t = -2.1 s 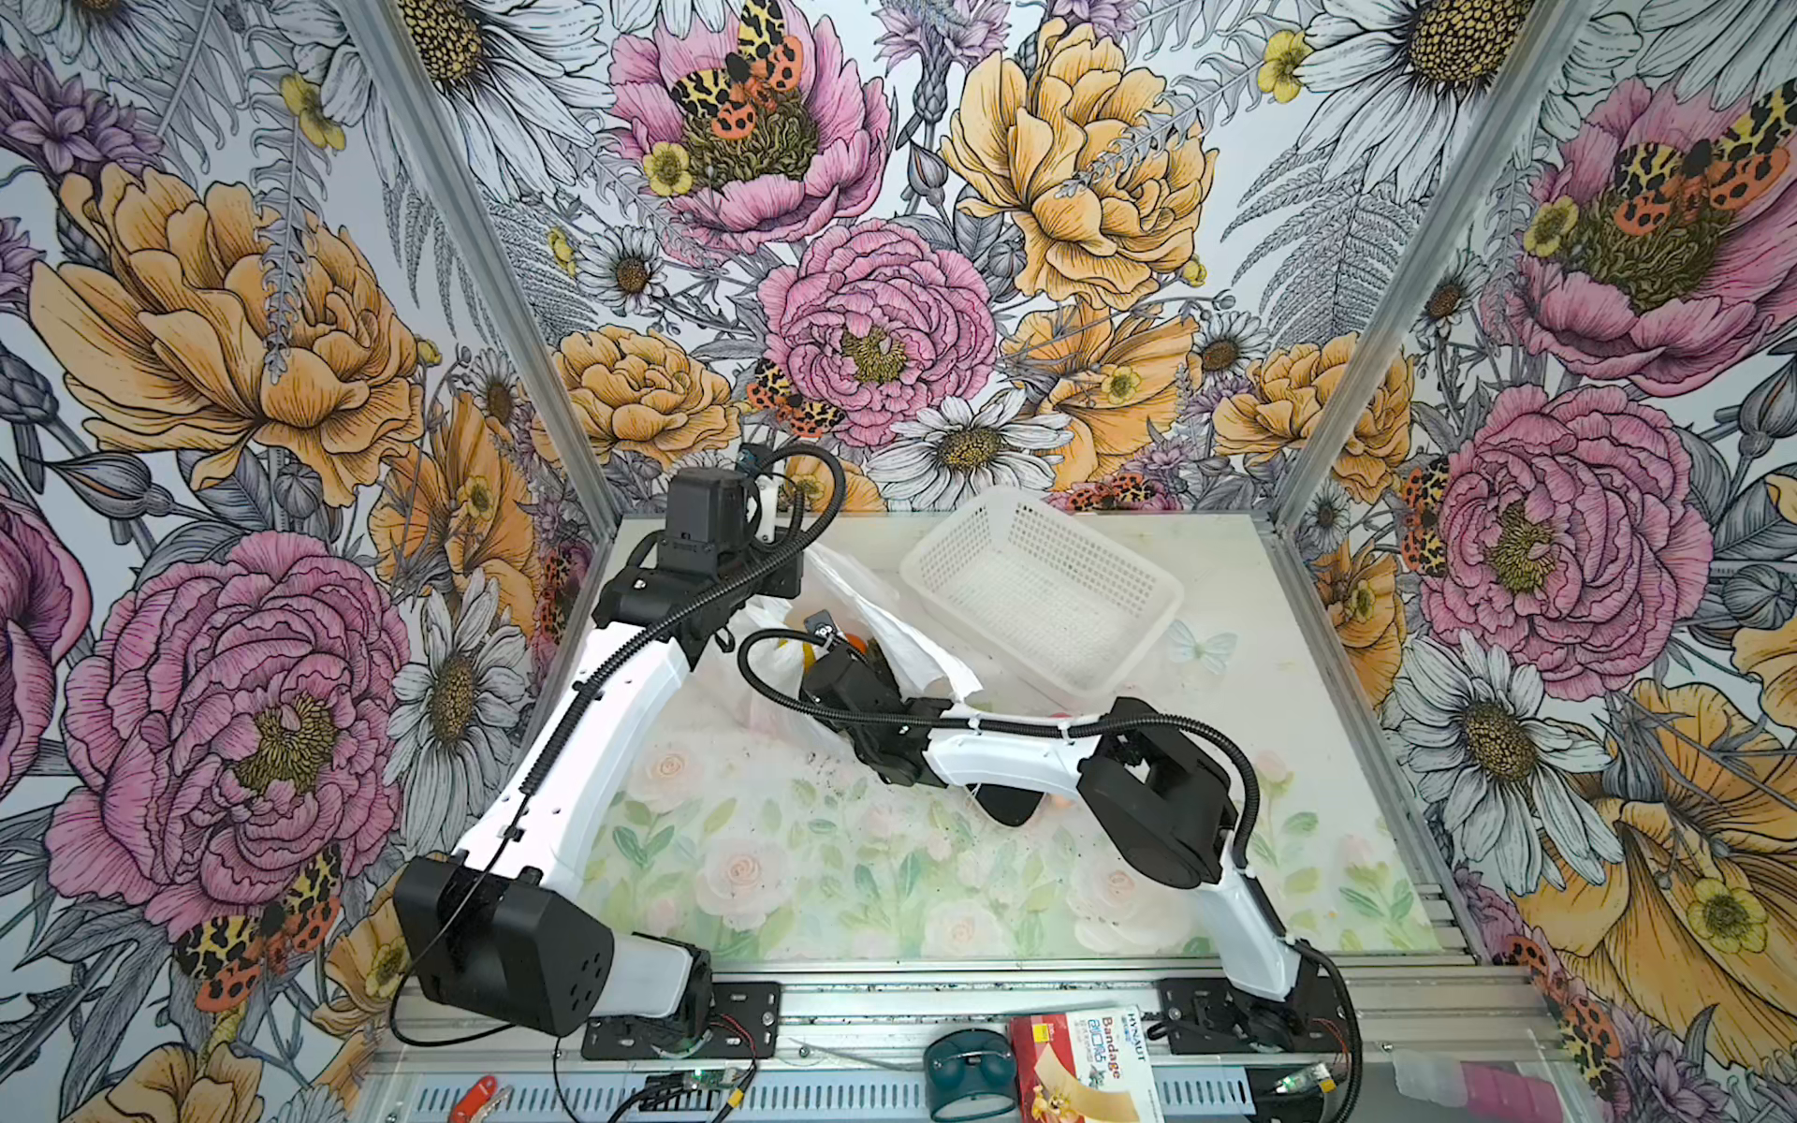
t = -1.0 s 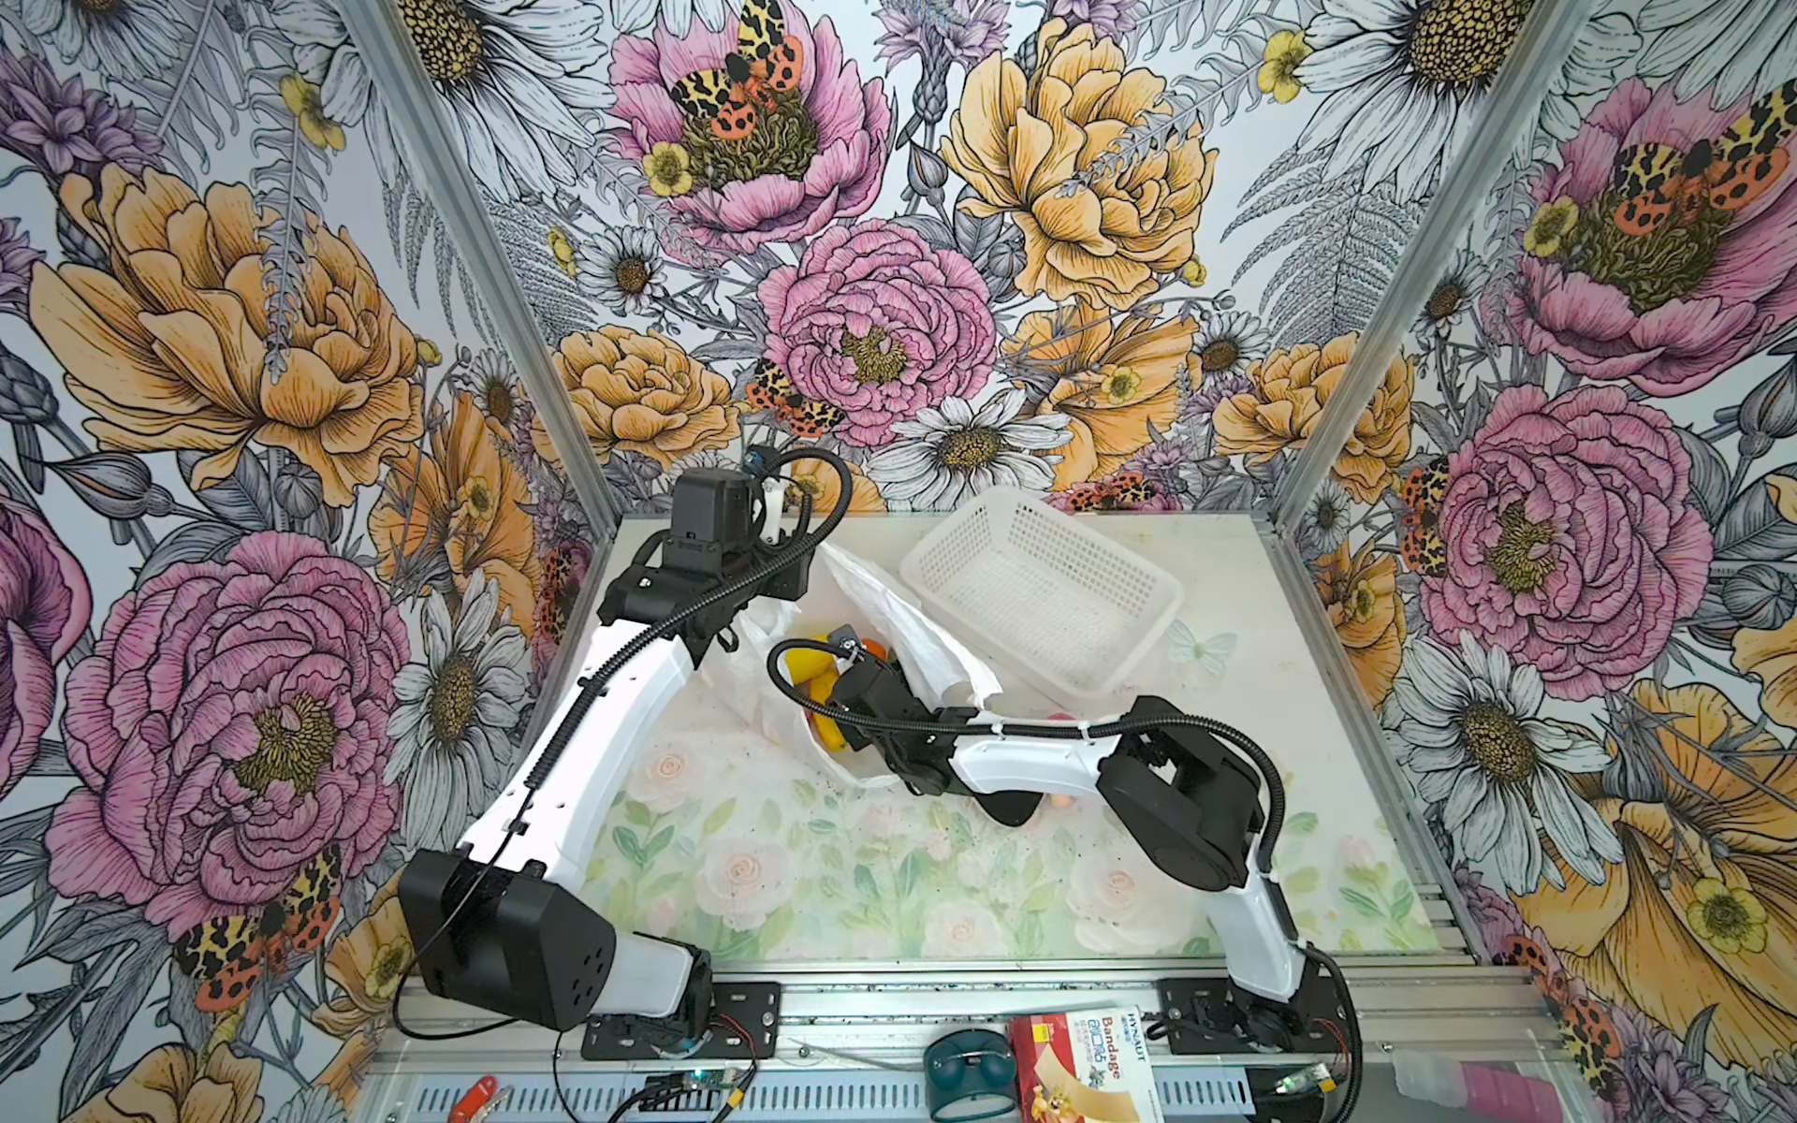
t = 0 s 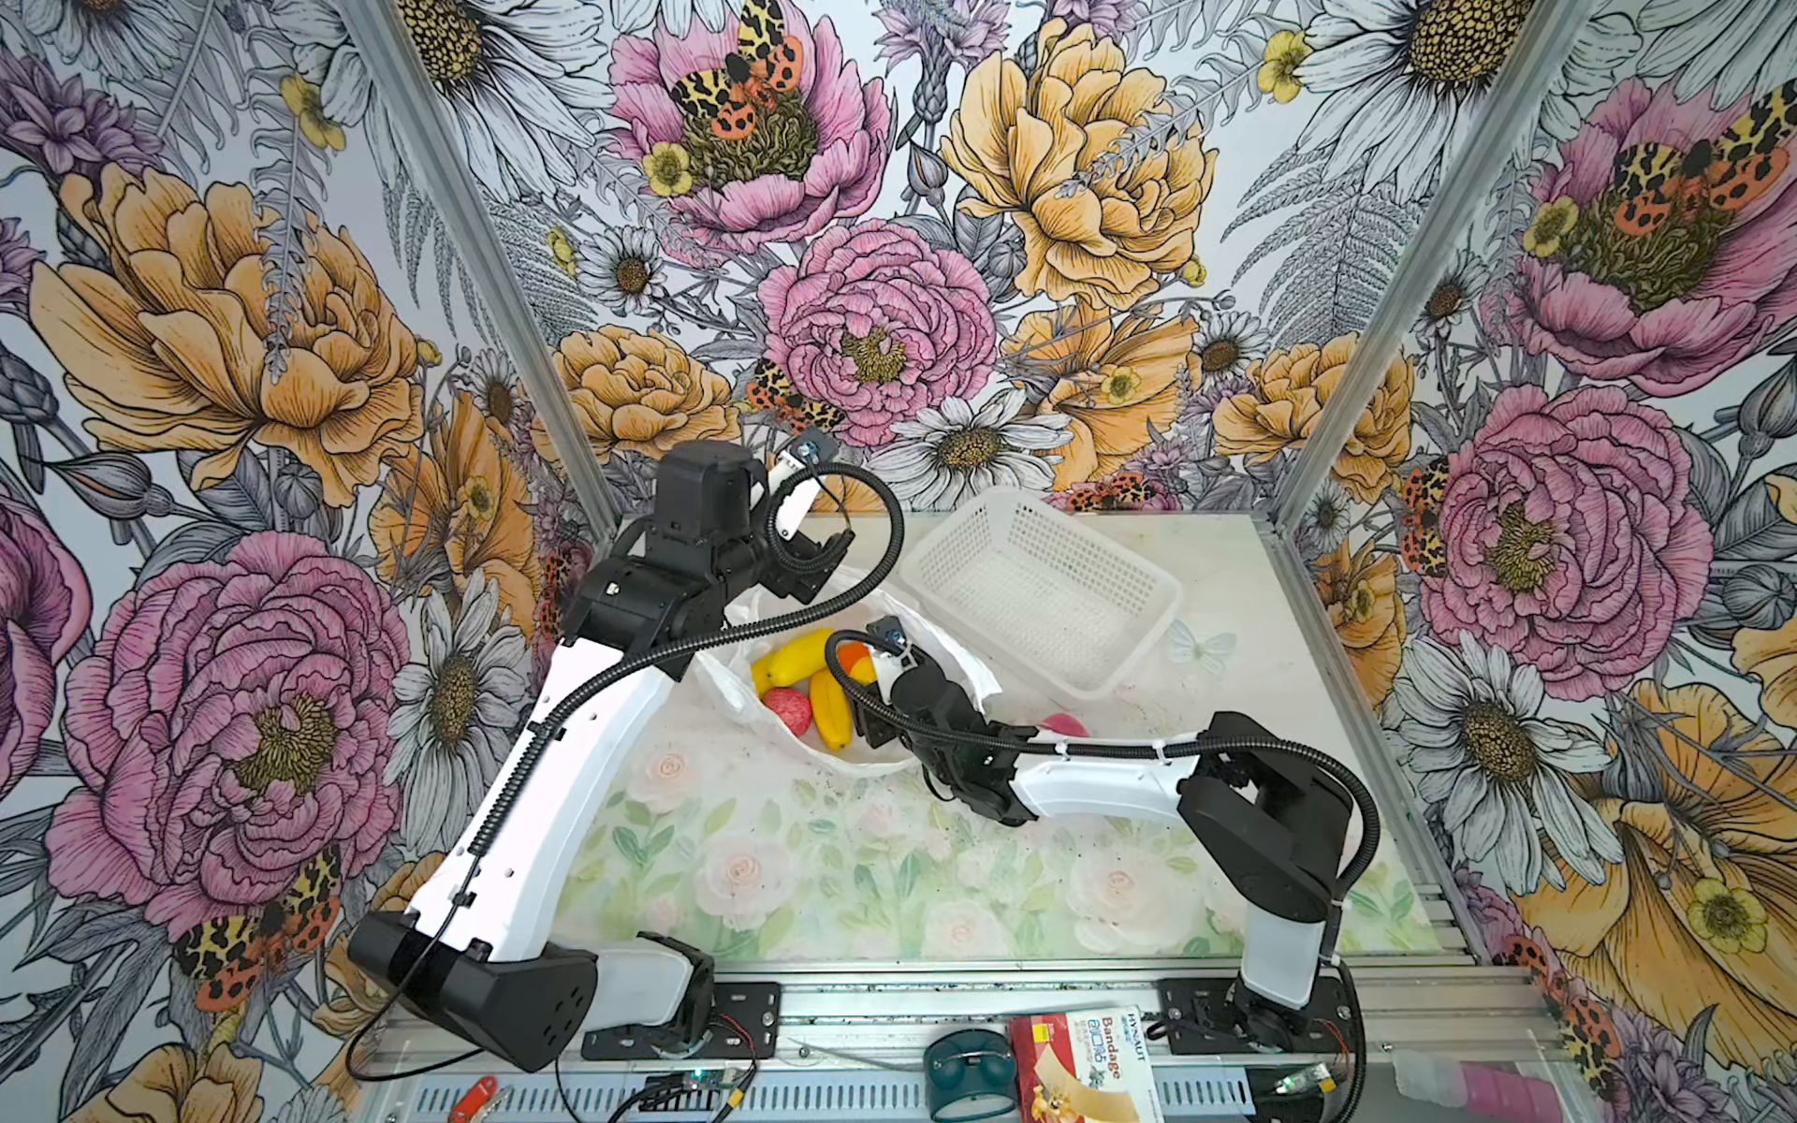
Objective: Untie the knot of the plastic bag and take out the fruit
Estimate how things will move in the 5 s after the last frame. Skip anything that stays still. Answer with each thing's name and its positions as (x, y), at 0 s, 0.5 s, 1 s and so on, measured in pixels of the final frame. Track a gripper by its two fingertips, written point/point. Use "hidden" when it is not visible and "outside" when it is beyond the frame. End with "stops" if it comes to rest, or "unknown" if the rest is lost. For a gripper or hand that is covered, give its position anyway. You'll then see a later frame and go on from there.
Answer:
white plastic basket: (1039, 592) (1039, 592) (1039, 592) (1039, 592) (1039, 592) (1039, 592) (1050, 597) (1066, 610) stops
yellow lemon: hidden (890, 665) (896, 667) (979, 645) (1064, 609) (1092, 584) hidden (1101, 643) (1097, 646) stops
robot's left gripper: (763, 484)/(835, 541) (791, 557)/(836, 620) (809, 569)/(811, 571) (834, 572)/(835, 573) stops
robot's right gripper: (845, 675)/(886, 655) (862, 673)/(903, 656) (860, 675)/(901, 657) (884, 678)/(925, 649) (1078, 581)/(1122, 581) (1039, 588)/(1079, 591) (1070, 607)/(1107, 618) (1098, 623)/(1132, 640) (1084, 617)/(1119, 635) (1092, 602)/(1143, 629) (1072, 602)/(1104, 601)

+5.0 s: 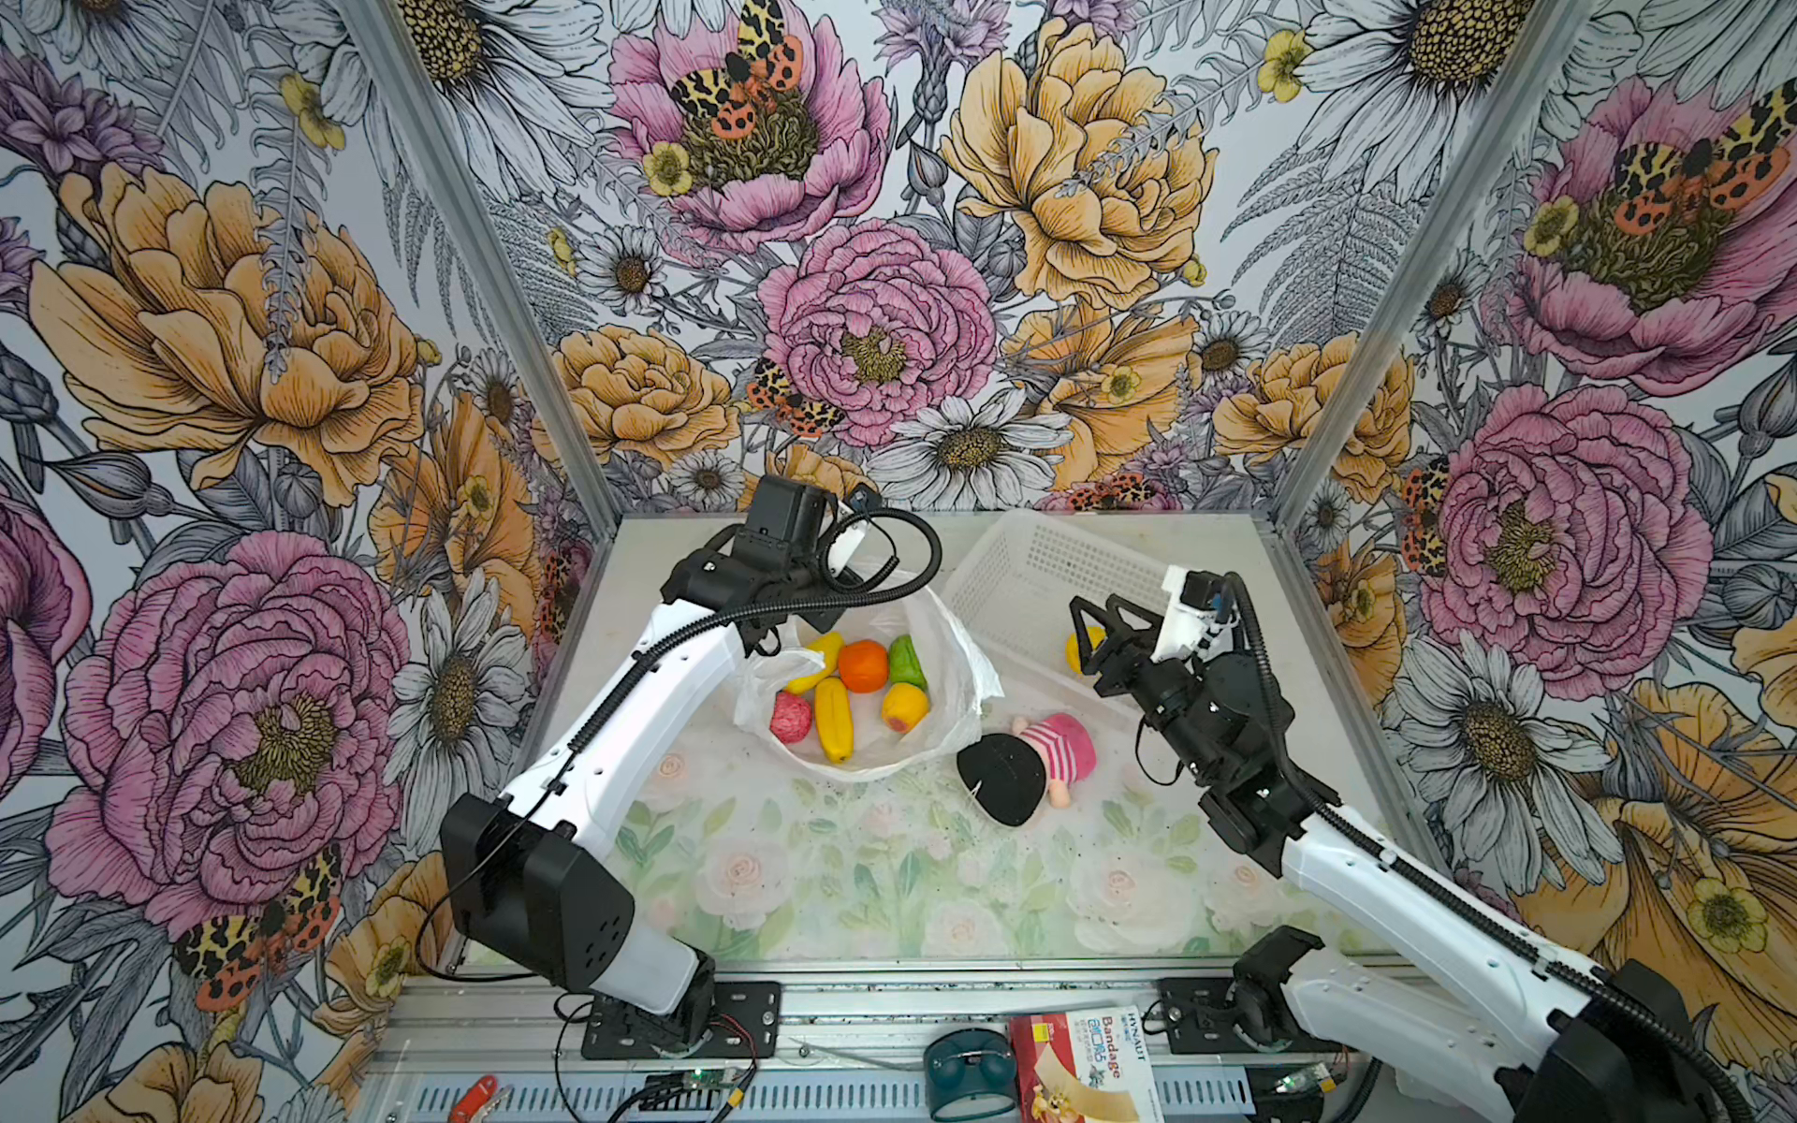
robot's right gripper: (1072, 602)/(1105, 601) (931, 709)/(947, 690) (883, 714)/(896, 700) (875, 693)/(889, 684) (831, 712)/(858, 694) (839, 689)/(900, 663) (845, 674)/(884, 659) (886, 690)/(907, 682) (877, 686)/(913, 673) (839, 664)/(897, 645) (864, 670)/(903, 656)

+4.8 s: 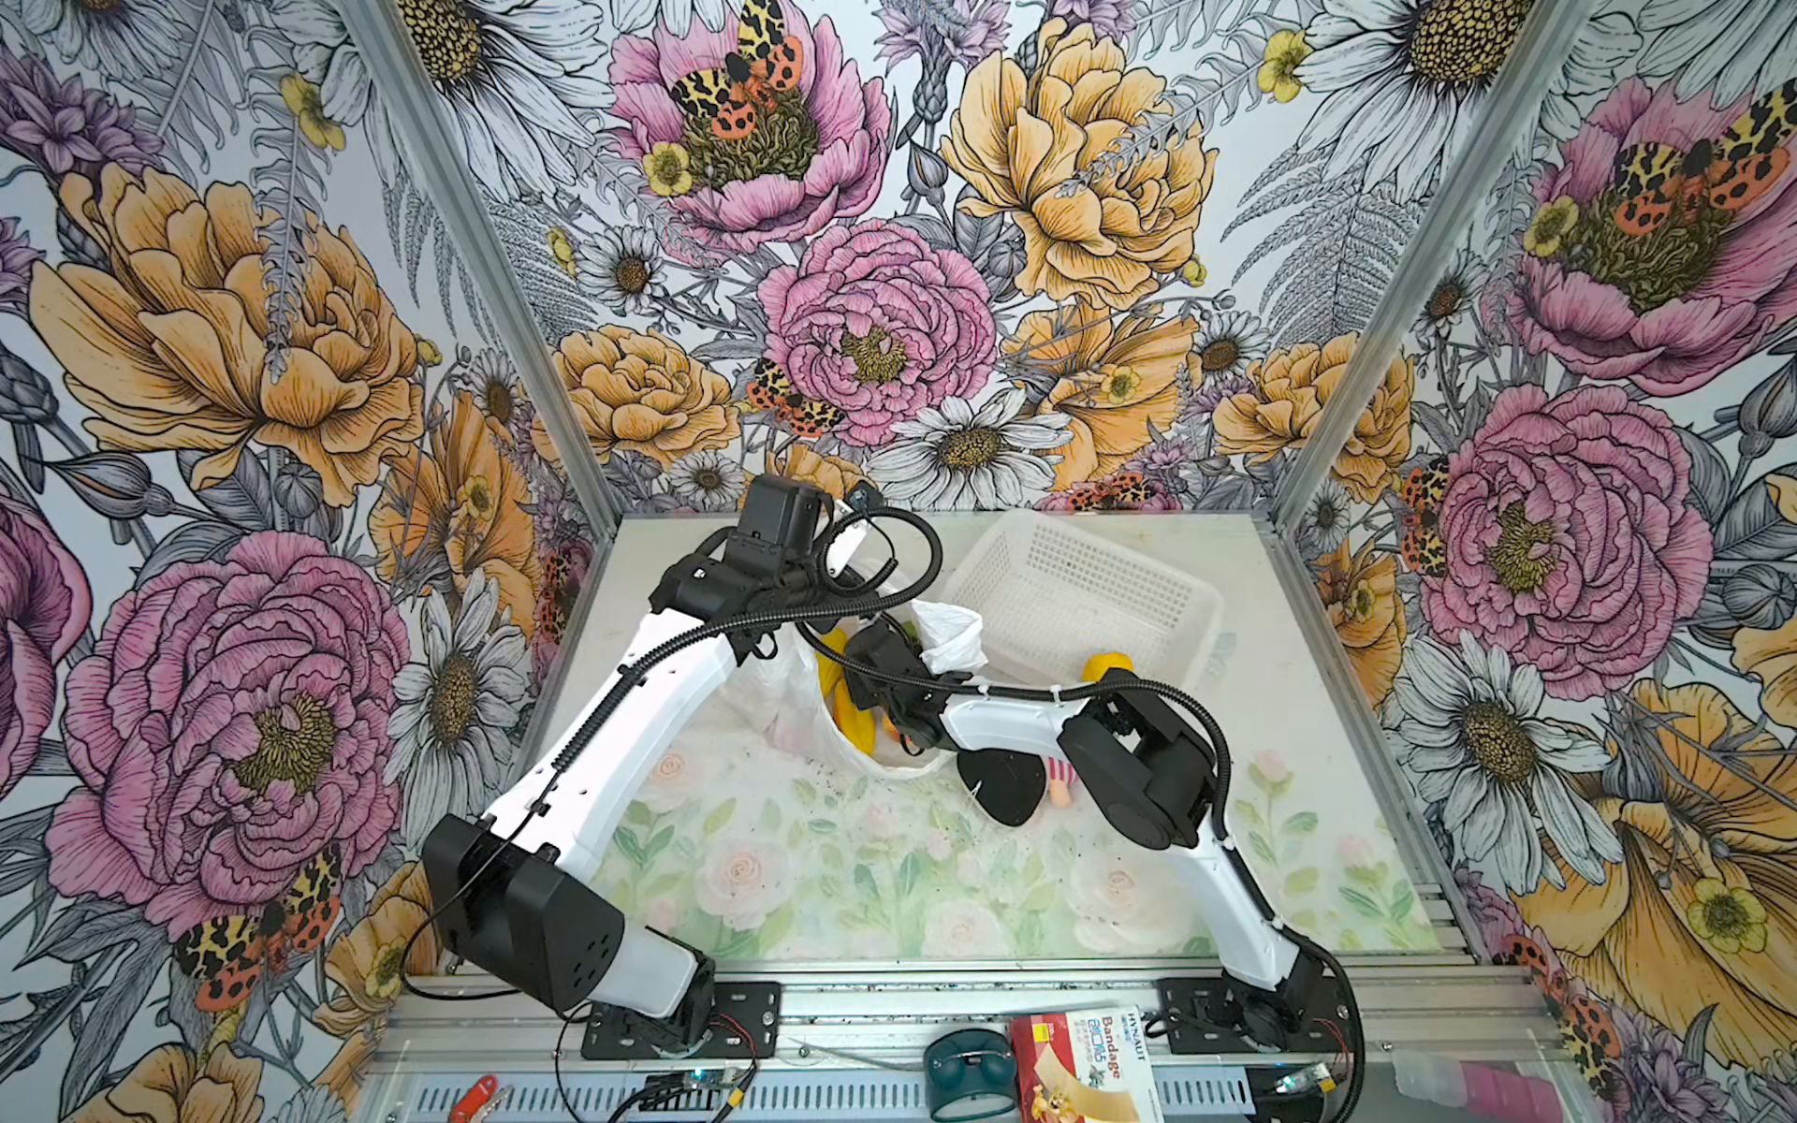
white plastic bag: (848, 671) (860, 676) (873, 679) (897, 684) (929, 692) (846, 656) (820, 679) (842, 682) (847, 696) stops
orange: hidden hidden (904, 661) (984, 652) (1056, 645) (973, 649) (997, 637) (1081, 605) (1076, 617) (1066, 625) (1032, 634)
yellow-red peach: hidden hidden hidden (933, 694) (977, 707) (876, 663) hidden (887, 727) (893, 733) (898, 743) (898, 747)
black-haired doll in pink stripes: (1025, 766) (1025, 766) (1025, 766) (1034, 772) (1070, 795) stops
pinkish-red fruit: hidden hidden (833, 728) (840, 733) hidden hidden hidden hidden (781, 693) stops
long golden-yellow mango: (854, 716) (855, 721) (859, 725) (870, 727) hidden hidden (831, 682) (853, 702) (838, 713) stops
green fruit: hidden hidden hidden hidden (1002, 687) (875, 636) (854, 632) hidden hidden hidden hidden
robot's left gripper: (840, 572)/(841, 573) (840, 572)/(841, 573) (839, 572)/(840, 574) (848, 576)/(849, 577) (838, 573)/(839, 574) (833, 493)/(835, 494) (839, 557)/(841, 558) (853, 528)/(854, 529) (838, 558)/(839, 559) (823, 578)/(825, 579) (819, 577)/(820, 578)
robot's right gripper: (853, 660)/(892, 647) (882, 673)/(921, 657) (881, 677)/(921, 658) (986, 655)/(1029, 636) (1033, 646)/(1075, 635) (943, 660)/(980, 643) (981, 642)/(1019, 627) (1075, 595)/(1113, 600) (1057, 605)/(1091, 613) (1051, 619)/(1084, 628) (1048, 612)/(1103, 628)

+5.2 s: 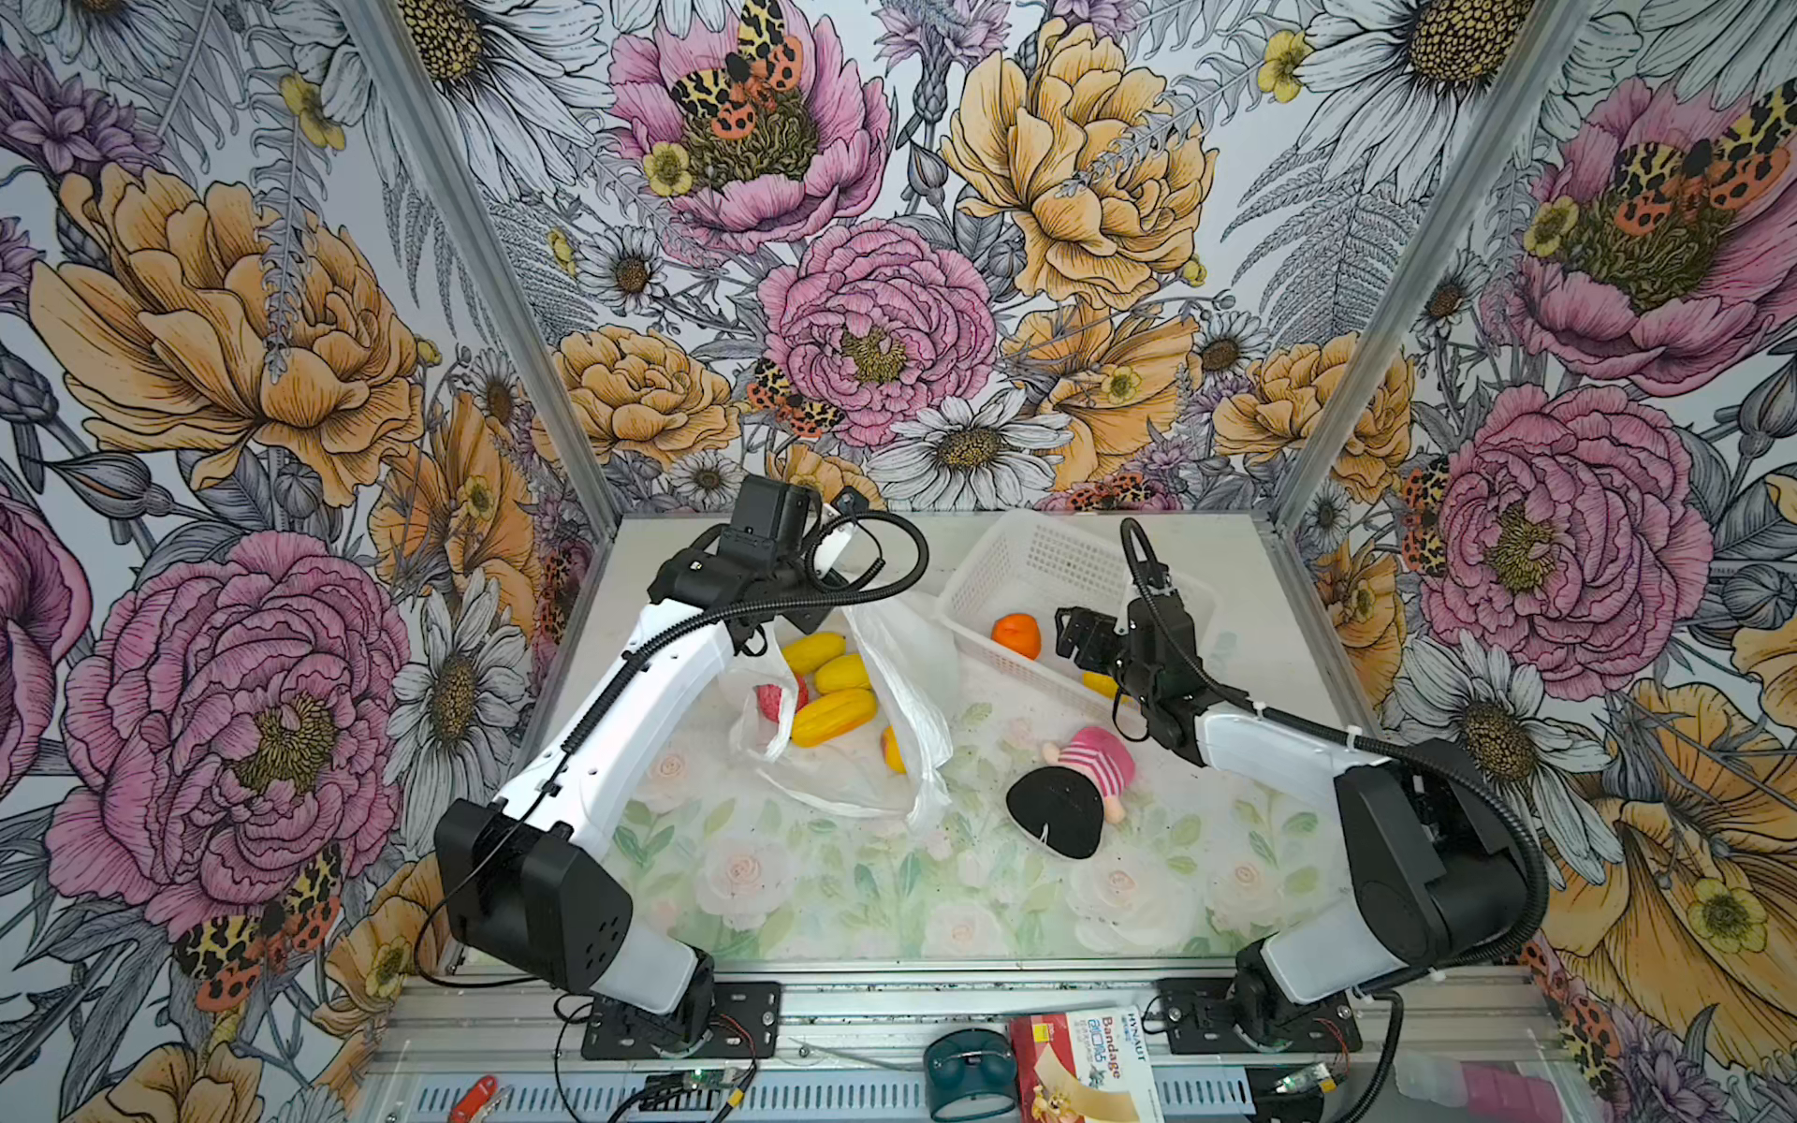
white plastic bag: (848, 702) (845, 702) (845, 702) (863, 682) (875, 671) (873, 679) stops
yellow-red peach: (898, 747) (898, 747) (898, 747) (901, 716) (906, 705) (915, 707) (921, 710) (921, 710) hidden hidden hidden
pinkish-red fruit: (778, 702) (780, 697) (781, 696) (787, 705) (799, 707) (806, 716) stops
robot's right gripper: (1058, 614)/(1111, 629) (913, 682)/(970, 652) (902, 698)/(923, 690) (1000, 618)/(1001, 618) (1019, 618)/(1020, 618) (1011, 623)/(1058, 618) (970, 672)/(1011, 650) (852, 727)/(876, 710) (878, 712)/(903, 700) (875, 711)/(914, 696) (876, 712)/(932, 693)

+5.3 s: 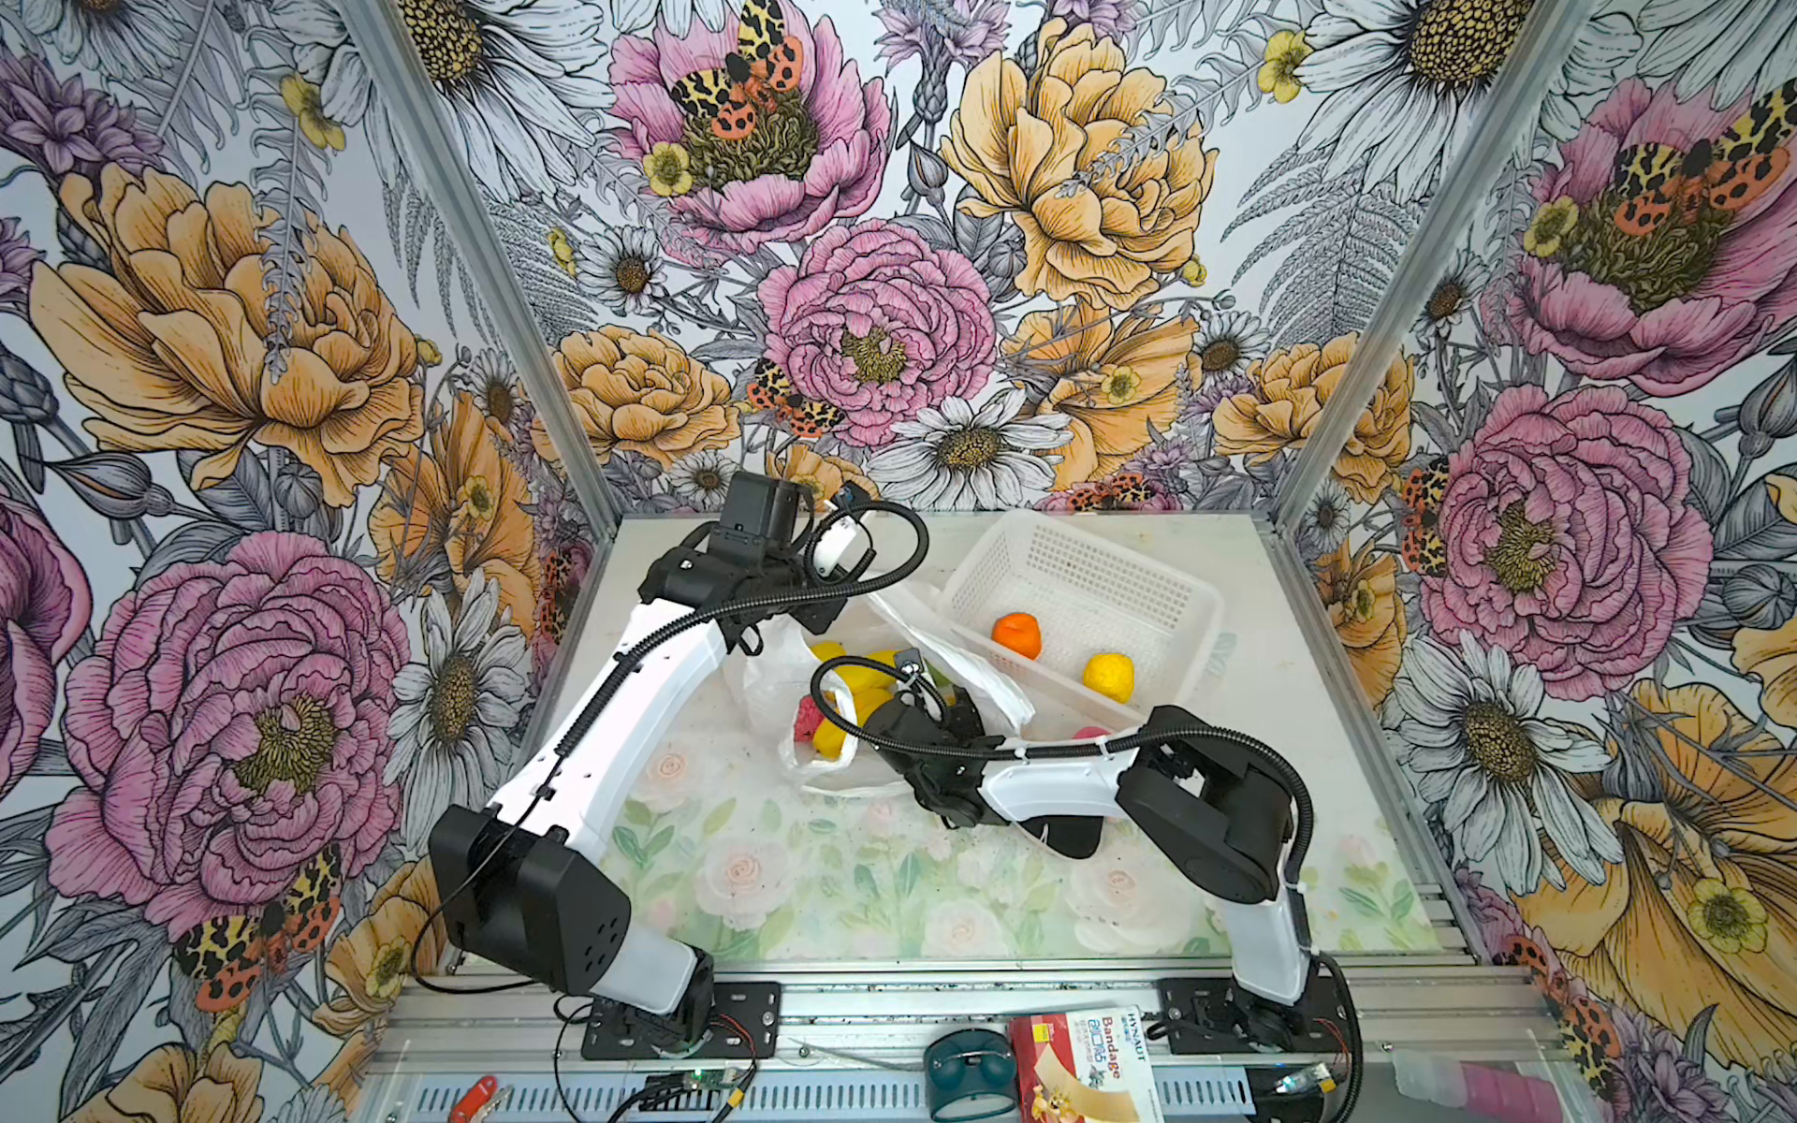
yellow-red peach: hidden hidden (904, 710) (903, 712) (903, 708) (960, 676) (1125, 623) (1143, 624) (1104, 632) (1080, 638) (1074, 650)
robot's right gripper: (898, 706)/(955, 690) (920, 713)/(961, 701) (911, 720)/(947, 709) (887, 735)/(920, 718) (881, 737)/(912, 717) (928, 683)/(960, 657) (1115, 615)/(1155, 614) (1112, 625)/(1146, 637) (1091, 630)/(1122, 642) (1057, 624)/(1103, 638) (1096, 619)/(1147, 634)

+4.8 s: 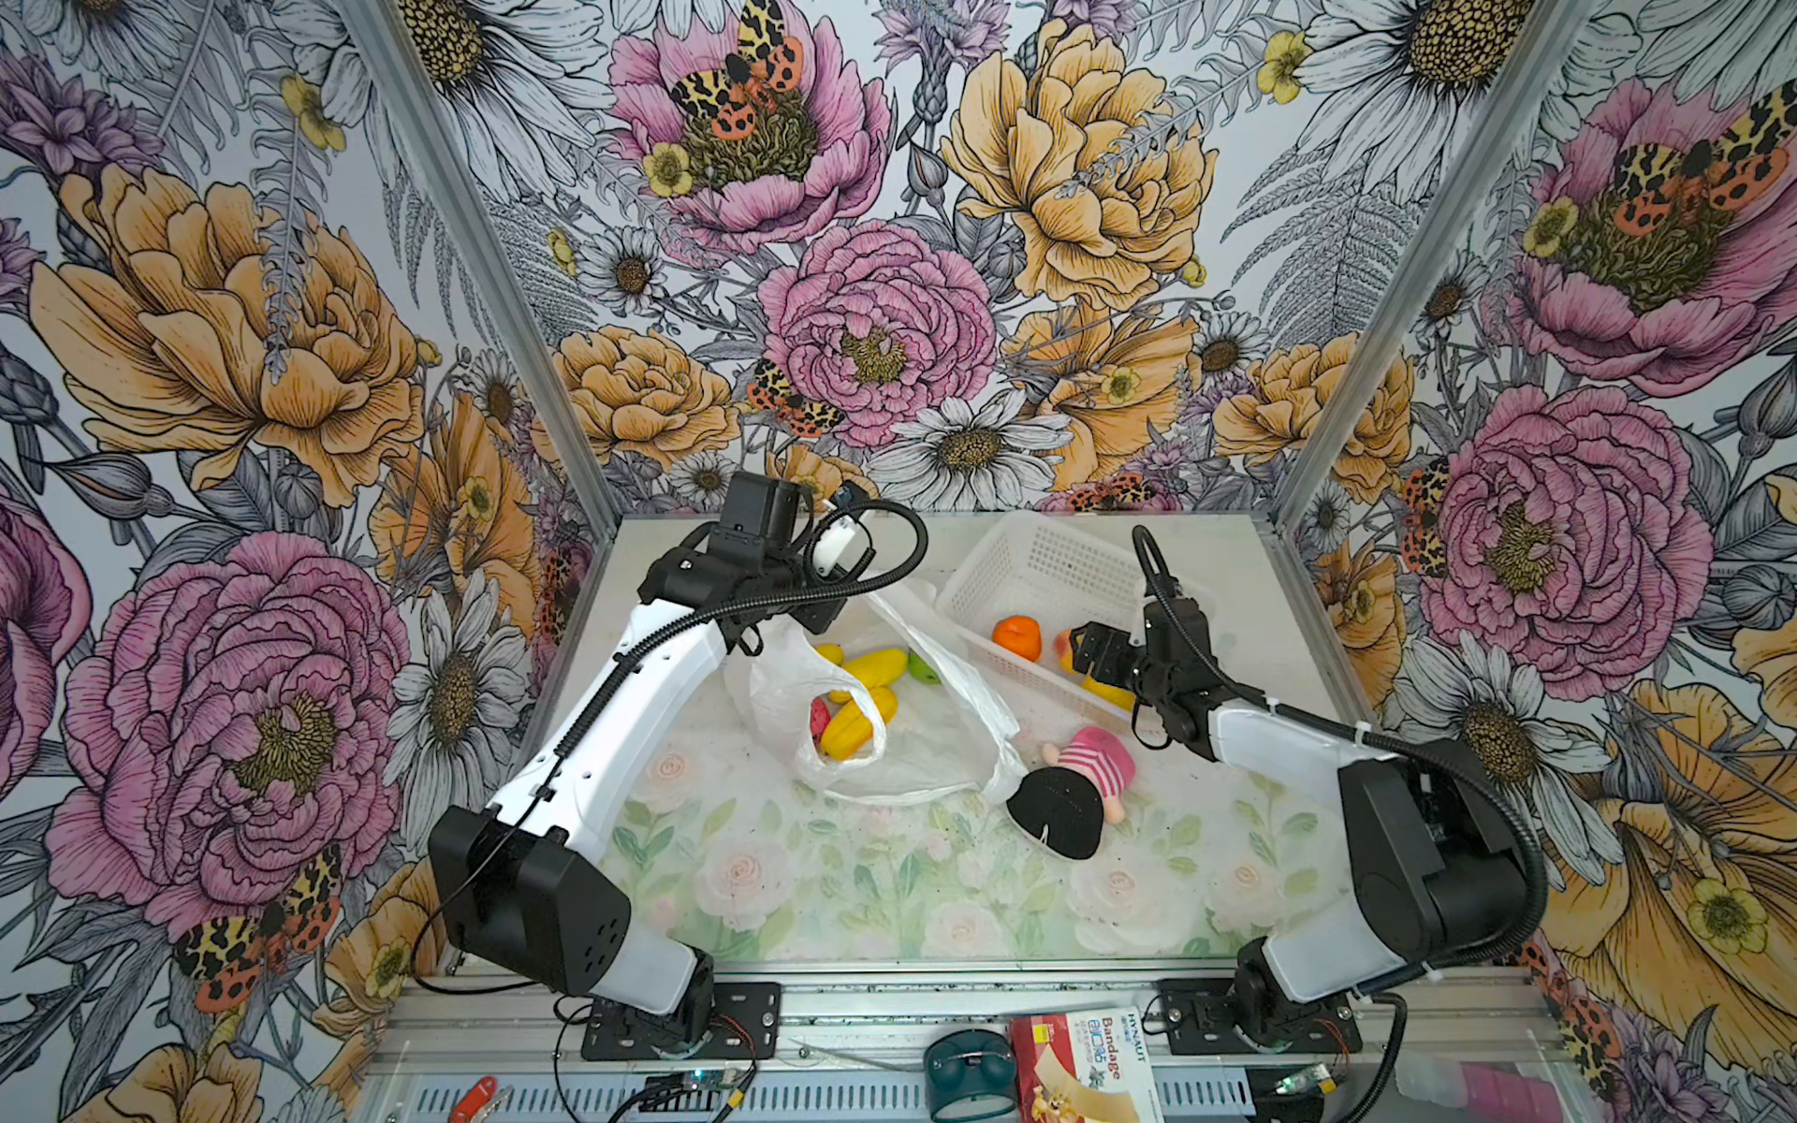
long golden-yellow mango: (859, 724) (859, 724) (859, 724) (855, 724) (852, 722) (846, 709) (840, 694) (842, 696) (848, 688) hidden hidden
robot's right gripper: (1072, 634)/(1124, 650) (1086, 619)/(1127, 620) (970, 704)/(997, 673) (886, 752)/(907, 715) (880, 748)/(899, 716) (865, 743)/(892, 703) (844, 727)/(869, 690) (874, 717)/(886, 703) (856, 709)/(878, 682) (822, 721)/(848, 687) (842, 724)/(856, 706)

